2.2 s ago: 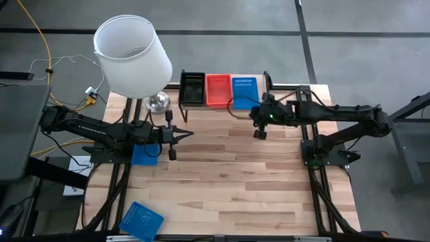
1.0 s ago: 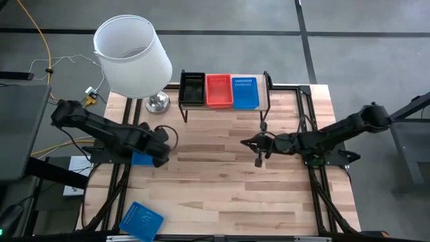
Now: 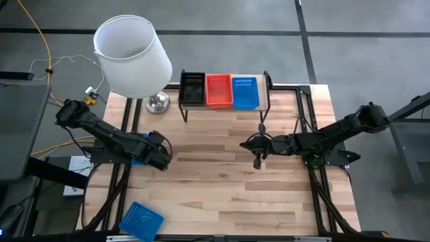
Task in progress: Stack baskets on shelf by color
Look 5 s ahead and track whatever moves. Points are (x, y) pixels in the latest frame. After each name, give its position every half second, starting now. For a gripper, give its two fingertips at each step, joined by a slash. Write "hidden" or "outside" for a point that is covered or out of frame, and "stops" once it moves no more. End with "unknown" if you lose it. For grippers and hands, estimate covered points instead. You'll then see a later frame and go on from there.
blue plastic basket: (145, 151) (145, 149) (154, 147) (168, 149) (188, 147) (206, 105) (234, 82) (240, 85) (245, 91) (247, 98) (247, 99)
robot's left gripper: (153, 146)/(160, 151) (154, 148)/(161, 153) (159, 147)/(164, 150) (173, 154)/(173, 155) (186, 165)/(186, 165) (208, 118)/(208, 118) (229, 90)/(229, 90) (232, 89)/(232, 89) (236, 96)/(235, 97) (237, 97)/(232, 98) (234, 83)/(231, 87)

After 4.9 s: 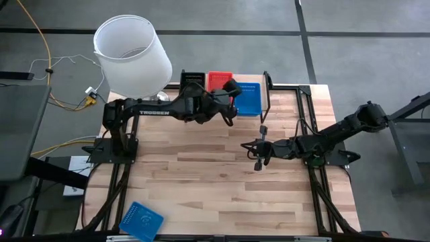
robot's left gripper: (235, 84)/(231, 87) (216, 110)/(214, 117) (185, 172)/(181, 179) (175, 193)/(170, 200) (166, 207)/(161, 214) (153, 209)/(149, 216) (151, 209)/(148, 216) (151, 207)/(147, 214) (152, 207)/(148, 214) (149, 207)/(146, 214) (144, 206)/(142, 213)

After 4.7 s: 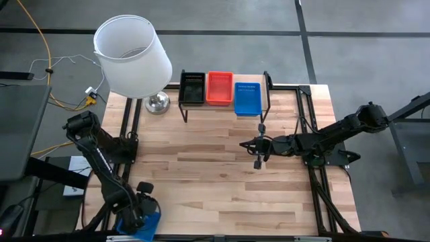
blue plastic basket: (138, 221) (138, 221) (139, 221) (171, 193) (228, 124) (247, 88) (250, 97) (248, 94) (249, 95) (251, 94) (247, 96)
robot's left gripper: (146, 209)/(143, 216) (144, 206)/(142, 213) (145, 207)/(144, 209) (171, 187)/(171, 187) (221, 106)/(221, 106) (238, 87)/(238, 87) (237, 91)/(237, 91) (237, 91)/(237, 91) (237, 92)/(237, 92) (237, 89)/(240, 91) (233, 82)/(240, 87)

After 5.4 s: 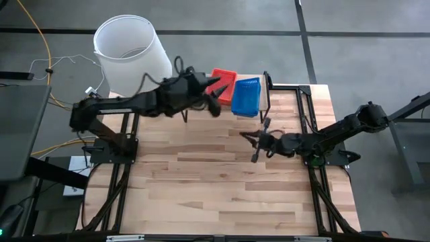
robot's left gripper: (221, 77)/(227, 84) (204, 120)/(204, 120) (190, 146)/(190, 146) (189, 150)/(189, 150) (189, 150)/(189, 150) (190, 150)/(190, 150) (190, 148)/(190, 148) (190, 148)/(190, 148) (190, 148)/(190, 148) (190, 148)/(190, 148) (183, 135)/(183, 135)
robot's right gripper: (240, 134)/(240, 134) (257, 104)/(257, 104) (252, 91)/(252, 91) (251, 94)/(251, 94) (254, 94)/(254, 94) (249, 103)/(249, 103) (241, 124)/(241, 124) (244, 113)/(244, 113) (247, 108)/(247, 108) (248, 114)/(248, 114) (255, 129)/(255, 129)

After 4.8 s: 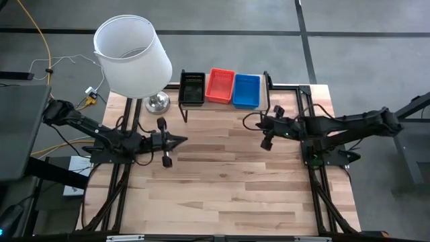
robot's left gripper: (188, 138)/(188, 138) (178, 131)/(178, 131) (176, 132)/(176, 132) (174, 141)/(174, 141) (174, 141)/(174, 141) (174, 140)/(174, 140) (174, 140)/(174, 140) (168, 145)/(168, 145) (169, 142)/(169, 142) stops
robot's right gripper: (255, 125)/(255, 125) (255, 130)/(255, 130) (258, 129)/(258, 129) (265, 133)/(265, 133) (275, 130)/(275, 130) (270, 135)/(270, 135) stops

